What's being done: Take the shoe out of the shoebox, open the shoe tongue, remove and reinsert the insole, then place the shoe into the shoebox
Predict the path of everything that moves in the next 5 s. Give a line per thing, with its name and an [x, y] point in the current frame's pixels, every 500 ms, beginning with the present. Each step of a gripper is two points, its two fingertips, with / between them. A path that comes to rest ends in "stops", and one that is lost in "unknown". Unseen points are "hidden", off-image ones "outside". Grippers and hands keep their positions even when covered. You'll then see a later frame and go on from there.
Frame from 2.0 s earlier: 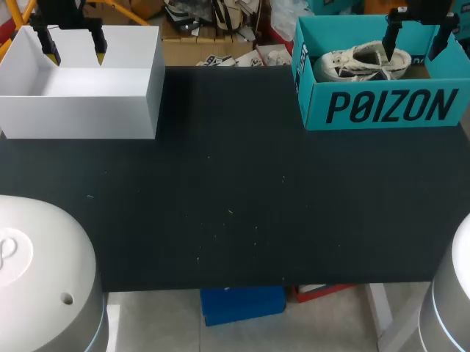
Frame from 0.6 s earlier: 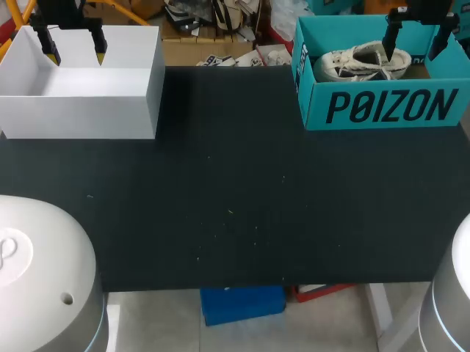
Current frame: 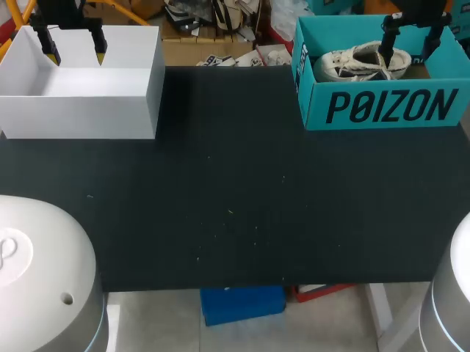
robot's right gripper: [386, 67]/[420, 60] [392, 65]/[414, 46] [398, 70]/[409, 44] [402, 66]/[405, 40] [397, 61]/[397, 37] [394, 57]/[387, 35] [386, 51]/[382, 40] [382, 66]/[377, 57] [381, 69]/[377, 61] [381, 75]/[377, 67] [381, 79]/[377, 72]

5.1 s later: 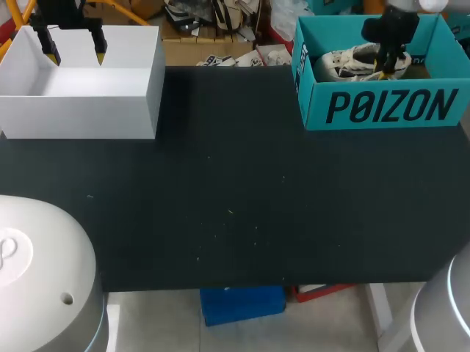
black and white canvas sneaker: [372, 92] [372, 92] [372, 93] [373, 93] [376, 89] [379, 86] [382, 79] [386, 59] [389, 38] [360, 48] [319, 73]
robot's right gripper: [380, 81]/[377, 74] [377, 90]/[374, 84] [374, 96]/[372, 90] [378, 95]/[377, 91] [376, 94]/[376, 93] [381, 85]/[381, 85] [389, 70]/[389, 70] [399, 46]/[399, 46] [397, 27]/[397, 26] [365, 31]/[365, 31] [325, 58]/[325, 58]

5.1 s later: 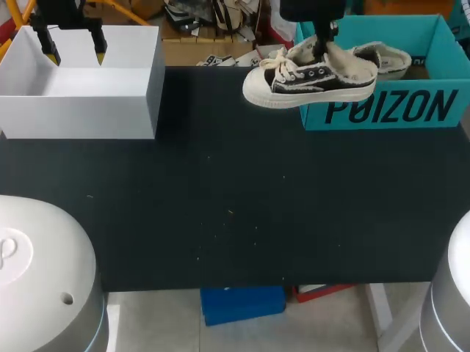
black and white canvas sneaker: [311, 78] [252, 113] [217, 143] [211, 164] [211, 175] [212, 179] stops
robot's right gripper: [316, 66]/[316, 66] [260, 101]/[260, 101] [224, 130]/[224, 130] [218, 151]/[217, 151] [217, 163]/[217, 163] [218, 168]/[218, 168] [220, 170]/[217, 155] [218, 158]/[217, 132] [237, 156]/[233, 128] [246, 156]/[241, 127] [246, 156]/[241, 127]

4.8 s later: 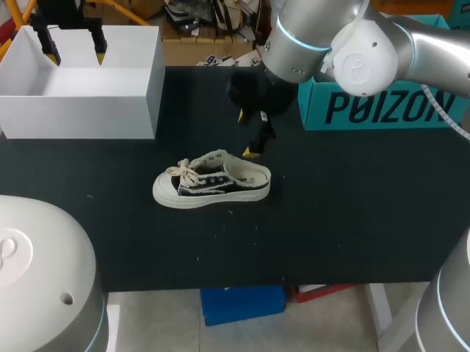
robot's right gripper: [246, 156]/[241, 127] [246, 156]/[241, 127] [242, 163]/[237, 133] [246, 181]/[244, 151] [251, 191]/[249, 161] [251, 196]/[251, 168] [252, 198]/[253, 170] [255, 195]/[255, 166] [257, 187]/[257, 158] [255, 191]/[255, 163] [251, 196]/[252, 169]

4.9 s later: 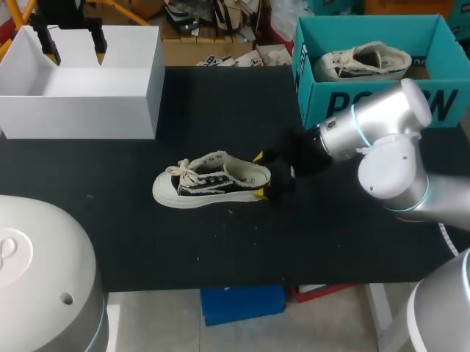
robot's left gripper: [60, 62]/[98, 62] [60, 62]/[98, 62] [60, 62]/[98, 62] [79, 68]/[118, 70] [104, 95]/[145, 100] [112, 101]/[153, 107] [129, 110]/[169, 117] [165, 123]/[204, 132] [185, 145]/[223, 153] [191, 154]/[227, 163] [197, 164]/[232, 174]

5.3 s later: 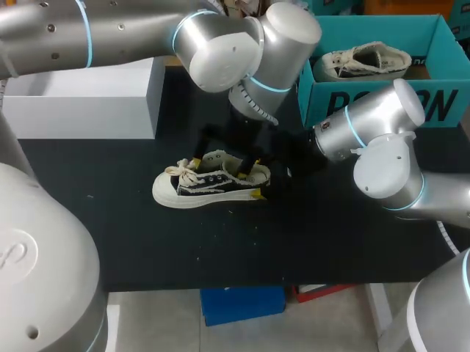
robot's left gripper: [198, 166]/[232, 177] [210, 171]/[225, 177] [219, 172]/[220, 172] [218, 159]/[218, 159] [204, 147]/[205, 147] [188, 149]/[188, 149] [177, 152]/[178, 152] [170, 158]/[171, 158] [160, 163]/[166, 163] [155, 160]/[175, 160] [166, 132]/[188, 138]

